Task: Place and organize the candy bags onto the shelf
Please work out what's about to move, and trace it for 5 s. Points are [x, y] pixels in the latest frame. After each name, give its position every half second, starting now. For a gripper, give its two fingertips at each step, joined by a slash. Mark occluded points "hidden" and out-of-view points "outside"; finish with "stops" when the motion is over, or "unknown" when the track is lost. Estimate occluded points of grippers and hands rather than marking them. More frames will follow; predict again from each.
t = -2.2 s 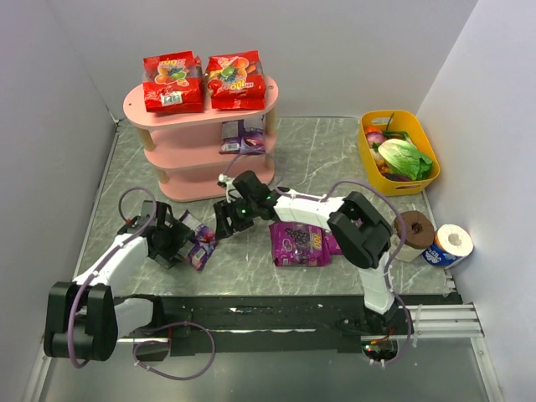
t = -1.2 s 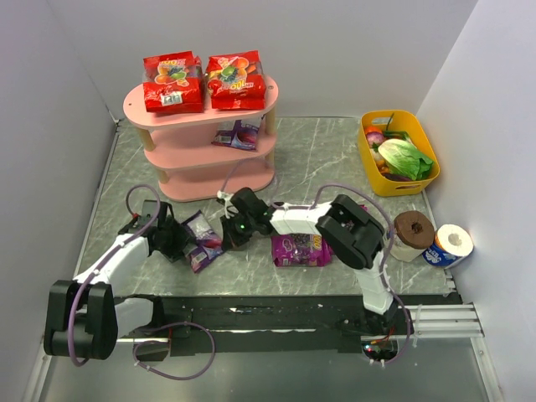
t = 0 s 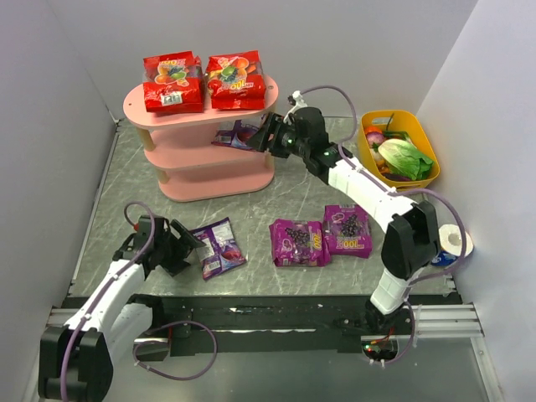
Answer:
purple and white candy bag: [217, 248] [217, 248] [217, 248] [217, 247] [216, 246] [215, 245] [215, 245] [215, 244] [222, 235] [233, 224] [230, 226]
robot's left gripper: [189, 263]/[204, 244] [192, 267]/[206, 248] [193, 261]/[201, 250] [193, 244]/[201, 235] [197, 224]/[206, 216] [203, 216]/[212, 208] [190, 221]/[201, 209] [185, 238]/[201, 222] [188, 239]/[205, 223] [197, 251]/[212, 234] [205, 250]/[217, 232]
robot's right gripper: [247, 142]/[261, 146] [246, 140]/[256, 143] [255, 147]/[255, 147] [262, 148]/[267, 149] [265, 153]/[282, 158] [273, 184]/[290, 189] [243, 224]/[260, 225] [221, 243]/[236, 245] [239, 237]/[239, 237] [234, 224]/[241, 231] [236, 236]/[239, 239]

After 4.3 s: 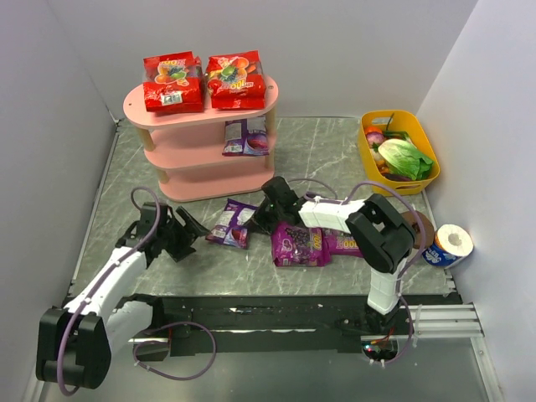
purple and white candy bag: [234, 224] [231, 225] [229, 227] [227, 228] [226, 229] [227, 230] [229, 231] [229, 231] [228, 233] [213, 210] [196, 176]
robot's left gripper: [194, 249]/[209, 232] [202, 250]/[215, 233] [209, 247]/[218, 231] [211, 244]/[218, 229] [212, 242]/[216, 235] [211, 239]/[211, 239] [206, 245]/[212, 236] [211, 242]/[217, 233] [213, 239]/[214, 238] [201, 218]/[201, 217] [181, 176]/[181, 175]
robot's right gripper: [244, 227]/[244, 227] [232, 228]/[239, 236] [236, 241]/[236, 241] [232, 242]/[232, 242] [233, 242]/[233, 242] [242, 220]/[246, 223] [243, 224]/[247, 227] [243, 228]/[246, 230] [246, 228]/[251, 231] [259, 200]/[272, 211] [271, 195]/[283, 205]

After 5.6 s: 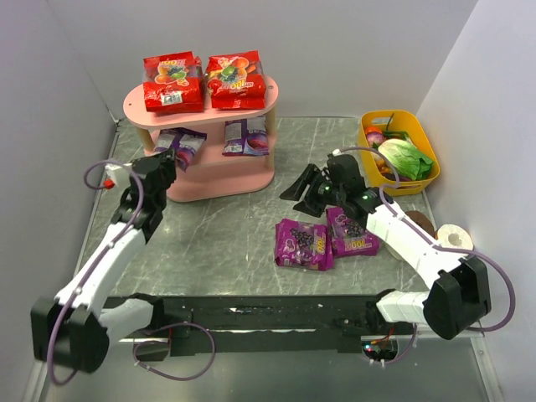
purple and white candy bag: [179, 146] [186, 141] [187, 140] [188, 140] [188, 139] [188, 139] stops
magenta grape candy bag: [303, 245] [303, 245] [303, 245] [303, 245] [303, 245] [303, 245] [303, 245] [303, 245] [303, 245] [303, 245] [281, 246]
robot's left gripper: [171, 150]/[171, 149] [180, 145]/[179, 142] [192, 150]/[187, 137] [188, 156]/[185, 143] [188, 155]/[188, 152] [184, 141]/[184, 141] [187, 141]/[187, 141] [192, 146]/[192, 146] [190, 145]/[190, 139] [199, 185]/[213, 168] [232, 232]/[248, 220]
robot's right gripper: [282, 196]/[294, 206] [290, 197]/[302, 208] [291, 202]/[303, 212] [292, 204]/[304, 215] [292, 204]/[304, 215] [292, 205]/[303, 215] [292, 205]/[303, 216] [294, 204]/[305, 215] [302, 210]/[319, 224] [310, 228]/[329, 240] [277, 238]/[294, 244]

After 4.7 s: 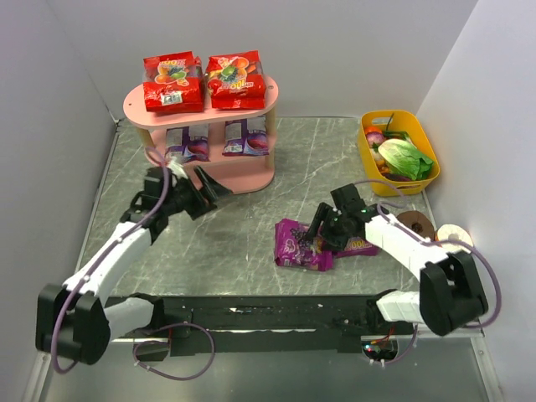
magenta grape candy bag: [303, 245] [266, 246] [266, 246] [268, 246] [269, 244] [257, 234] [231, 217] [204, 197] [194, 181] [190, 176] [190, 175]
robot's left gripper: [216, 206]/[232, 192] [233, 238]/[249, 226] [229, 248]/[245, 234] [238, 250]/[250, 235] [248, 250]/[252, 246] [246, 238]/[246, 238] [216, 216]/[216, 216] [192, 201]/[192, 201] [187, 186]/[187, 186] [184, 180]/[183, 176] [184, 183]/[182, 174]
robot's right gripper: [305, 238]/[322, 247] [267, 236]/[283, 240] [267, 234]/[285, 238] [272, 222]/[291, 227] [280, 225]/[299, 230] [282, 225]/[301, 230] [285, 218]/[304, 224] [288, 215]/[306, 222] [291, 212]/[309, 220] [294, 211]/[312, 219] [295, 210]/[313, 218]

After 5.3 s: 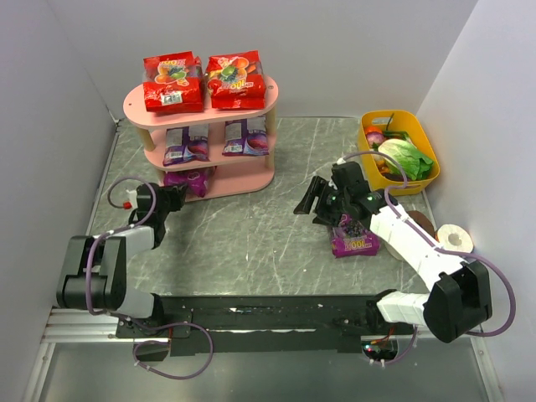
magenta grape candy bag: [353, 231] [353, 231] [353, 231] [353, 231] [353, 231] [329, 231] [297, 236] [296, 235] [289, 234] [277, 232] [275, 232]
robot's left gripper: [186, 185]/[185, 183] [196, 184]/[196, 183] [197, 185]/[197, 174] [198, 209]/[205, 193] [200, 214]/[215, 204] [202, 216]/[218, 205] [202, 217]/[218, 205] [202, 218]/[218, 206] [201, 238]/[217, 224] [199, 248]/[215, 234] [224, 251]/[239, 238]
robot's right gripper: [296, 211]/[313, 220] [297, 211]/[315, 220] [301, 212]/[319, 222] [342, 206]/[361, 222] [364, 220]/[384, 239] [342, 226]/[361, 242] [299, 230]/[320, 243] [317, 228]/[336, 237] [315, 242]/[327, 245] [283, 235]/[297, 236] [285, 218]/[298, 219]

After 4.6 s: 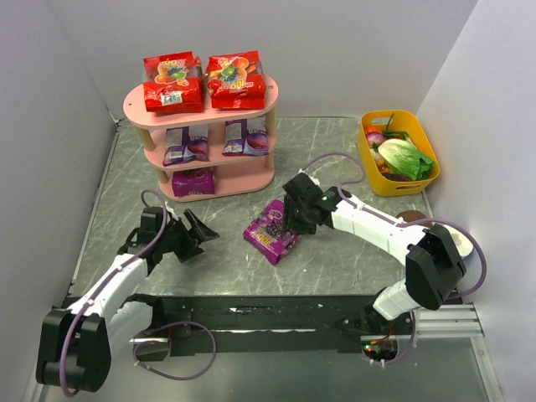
magenta grape candy bag: [273, 232] [276, 232] [280, 233] [272, 229] [255, 221] [244, 207] [241, 189] [240, 174] [240, 175] [241, 172] [243, 171]
robot's left gripper: [202, 250]/[217, 235] [233, 252]/[249, 239] [256, 245]/[270, 235] [265, 239]/[265, 239] [249, 234]/[249, 234] [233, 208]/[233, 208] [238, 189]/[238, 189] [236, 169]/[236, 169] [238, 180]/[238, 180] [241, 176]/[241, 176] [243, 178]/[243, 178]
robot's right gripper: [284, 230]/[298, 231] [287, 223]/[300, 225] [289, 231]/[302, 233] [288, 231]/[302, 234] [291, 223]/[312, 230] [296, 213]/[315, 222] [301, 213]/[320, 222] [306, 212]/[324, 221] [307, 213]/[326, 223] [309, 214]/[327, 223] [312, 212]/[330, 222]

